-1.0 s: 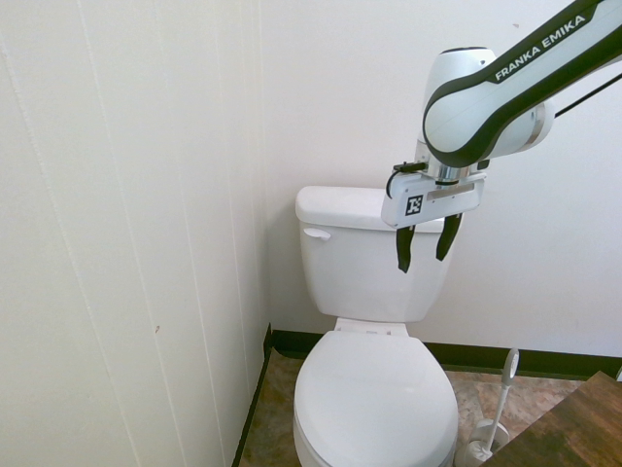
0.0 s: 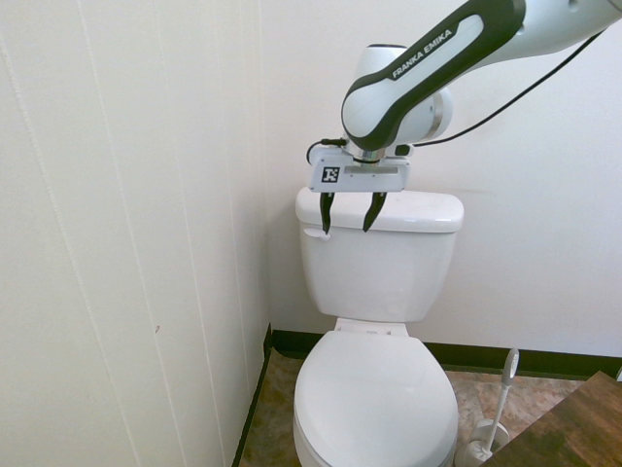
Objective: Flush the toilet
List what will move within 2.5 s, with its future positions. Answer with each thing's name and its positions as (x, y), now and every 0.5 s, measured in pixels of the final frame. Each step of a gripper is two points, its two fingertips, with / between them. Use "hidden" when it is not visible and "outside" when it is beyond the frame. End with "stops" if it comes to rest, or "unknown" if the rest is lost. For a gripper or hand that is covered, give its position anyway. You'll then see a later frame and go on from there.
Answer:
robot gripper: (327, 233)/(365, 232) (303, 227)/(339, 227) (303, 223)/(328, 223) (308, 225)/(318, 225) (309, 229)/(311, 229) (311, 237)/(313, 237)

